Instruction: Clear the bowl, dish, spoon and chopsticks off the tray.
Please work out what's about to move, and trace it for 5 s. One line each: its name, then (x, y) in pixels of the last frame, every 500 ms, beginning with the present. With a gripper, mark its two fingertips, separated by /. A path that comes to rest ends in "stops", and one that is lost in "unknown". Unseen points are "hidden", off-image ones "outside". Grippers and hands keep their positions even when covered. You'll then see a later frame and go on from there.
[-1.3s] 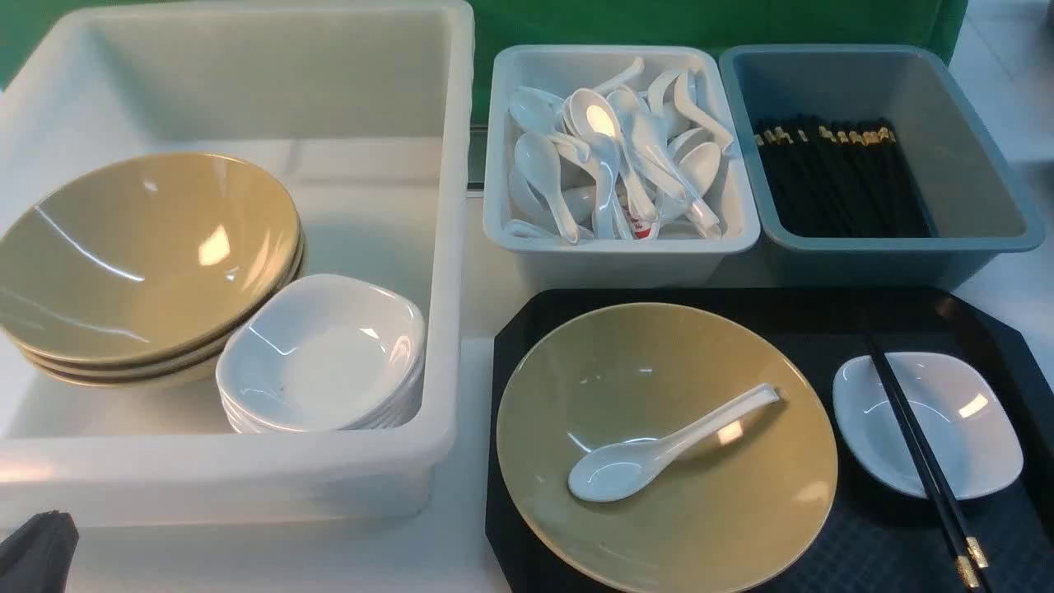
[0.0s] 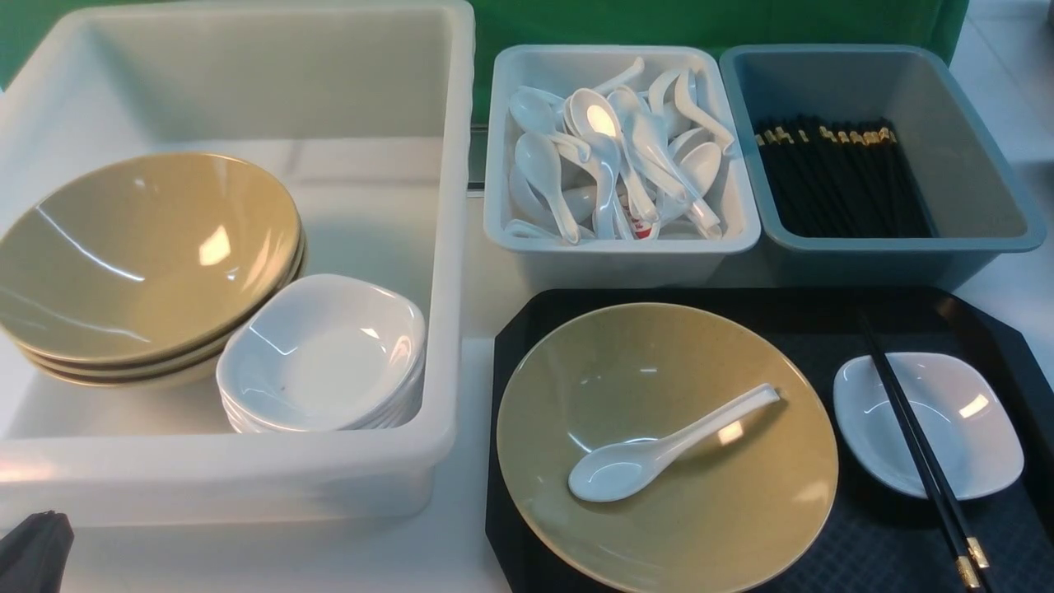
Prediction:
black chopstick with gold band: (921, 458) (921, 458) (921, 458) (921, 458) (921, 458) (921, 458) (937, 384) (964, 260) (916, 83) (862, 108) (822, 142)
black chopstick with gold band: (929, 455) (929, 455) (929, 455) (929, 455) (929, 455) (929, 455) (946, 381) (974, 257) (923, 83) (861, 131) (814, 184)
robot's left gripper: (58, 534)/(58, 534) (58, 534)/(58, 534) (73, 474)/(73, 474) (60, 443)/(60, 443) (126, 411)/(126, 411) (366, 515)/(366, 515) (428, 507)/(428, 507) (425, 512)/(425, 512) (429, 511)/(429, 511) (420, 546)/(420, 546) (316, 554)/(316, 554)
robot's right gripper: outside outside outside outside outside (942, 405)/(995, 388) (883, 446)/(944, 431) (954, 369)/(965, 366) (888, 24)/(899, 22) (836, 82)/(871, 82) (768, 73)/(834, 41)

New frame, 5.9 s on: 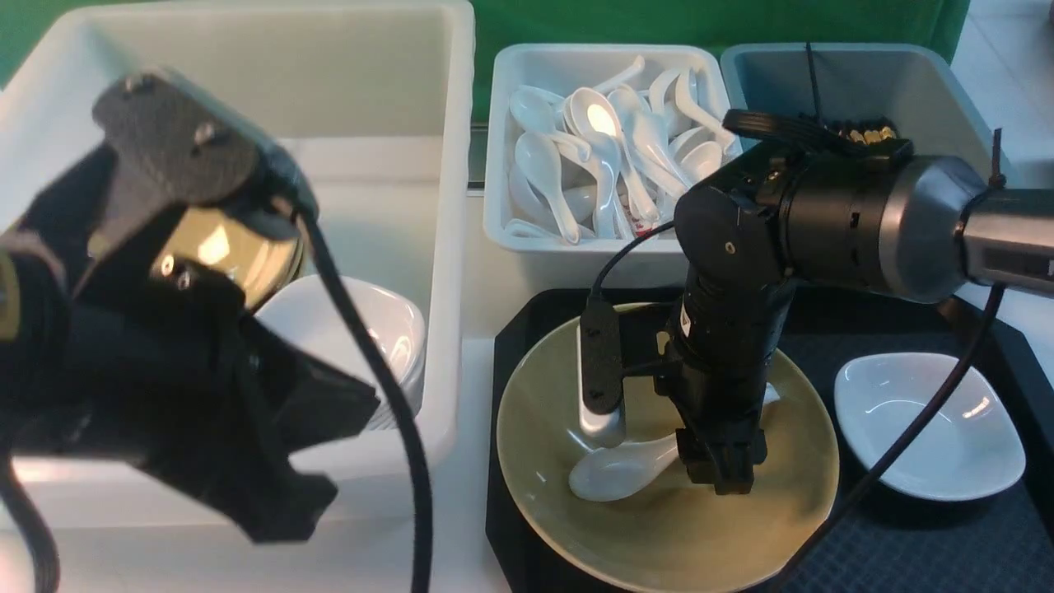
white soup spoon: (662, 450) (648, 201) (609, 78) (575, 119) stops
large tan bowl: (667, 446) (667, 446) (667, 446) (667, 446) (667, 446) (674, 448) (685, 451) (259, 129) (59, 132) (126, 242) (135, 244)
robot's left gripper: (355, 418)/(355, 418) (208, 261)/(208, 261) (244, 484)/(244, 484) (308, 413)/(308, 413) (505, 263)/(513, 268) (553, 324)/(592, 356) (588, 346)/(590, 348) outside outside outside/(3, 272) outside/(1, 101)
robot's right gripper: (707, 475)/(700, 416) (703, 276)/(706, 261) (603, 56)/(623, 47) (684, 77)/(746, 50) (832, 129)/(853, 114) (978, 369)/(994, 352) (965, 345)/(984, 327) (875, 261)/(891, 240) (855, 252)/(870, 230) (855, 252)/(870, 229) (850, 242)/(867, 223)

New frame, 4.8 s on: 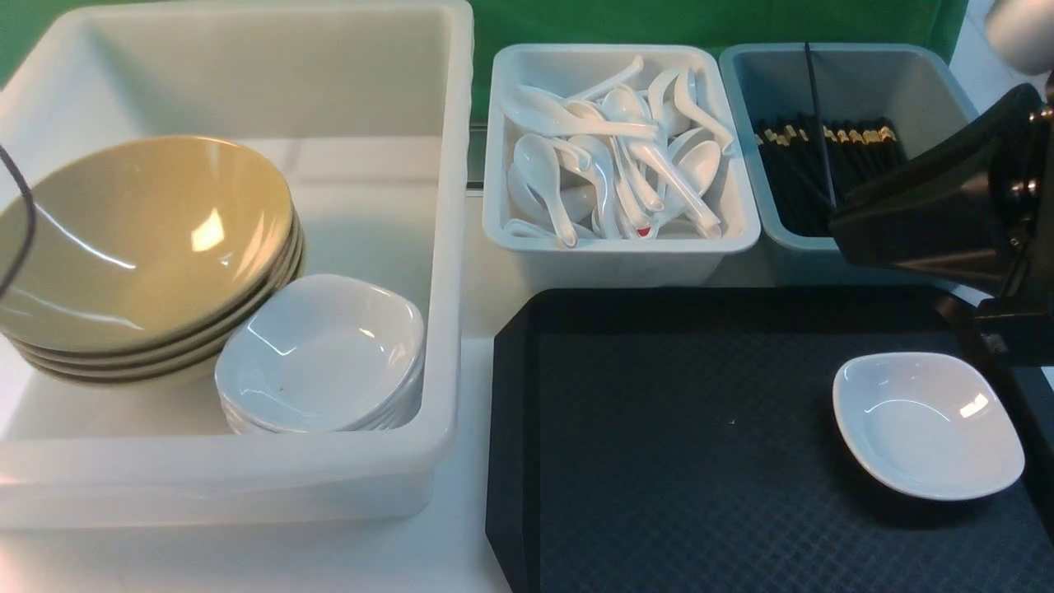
small white dish: (927, 425) (927, 425) (927, 425) (928, 433) (814, 241) (381, 254) (308, 331) (288, 338) (321, 348) stops
robot's left gripper: outside (457, 161)/(524, 183) (796, 357)/(856, 391) (852, 383)/(877, 395) (765, 155)/(767, 156) (272, 169)/(274, 170) (239, 307)/(243, 306) (200, 303)/(281, 319) (97, 309)/(123, 315) outside outside
robot's right gripper: (841, 240)/(856, 218) (994, 302)/(1016, 284) outside outside outside (675, 321)/(689, 292) (494, 388)/(509, 353) (544, 418)/(556, 382) (699, 312)/(714, 277) (938, 308)/(958, 269) (1010, 320)/(1030, 277)

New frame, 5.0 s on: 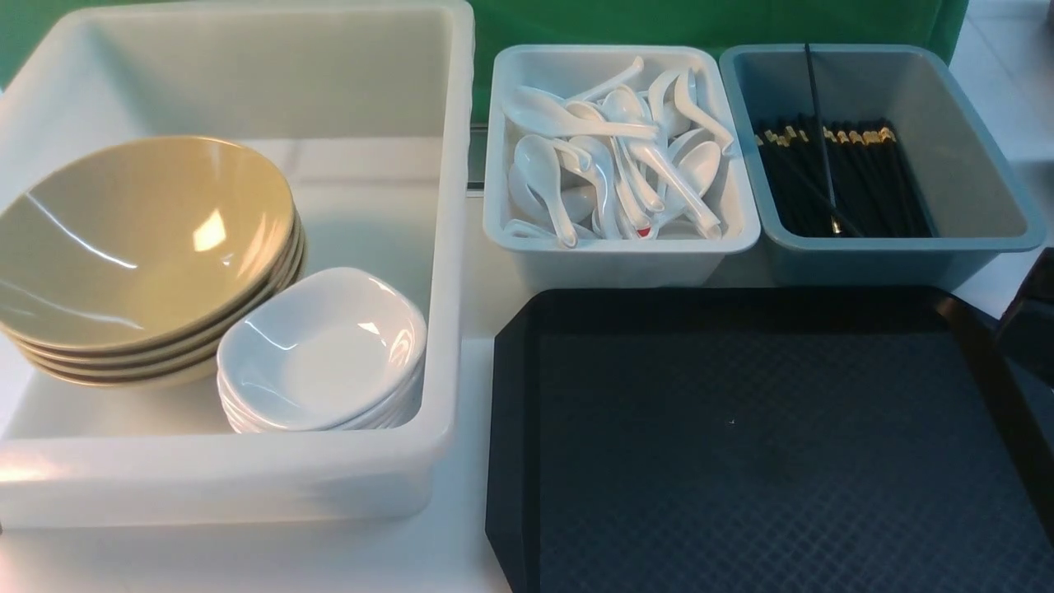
robot's left gripper: outside outside outside outside outside outside (3, 452)/(3, 452) (53, 533)/(53, 533) stops
robot's right gripper: (1010, 320)/(1030, 277) (1013, 322)/(1035, 276) outside outside outside stops

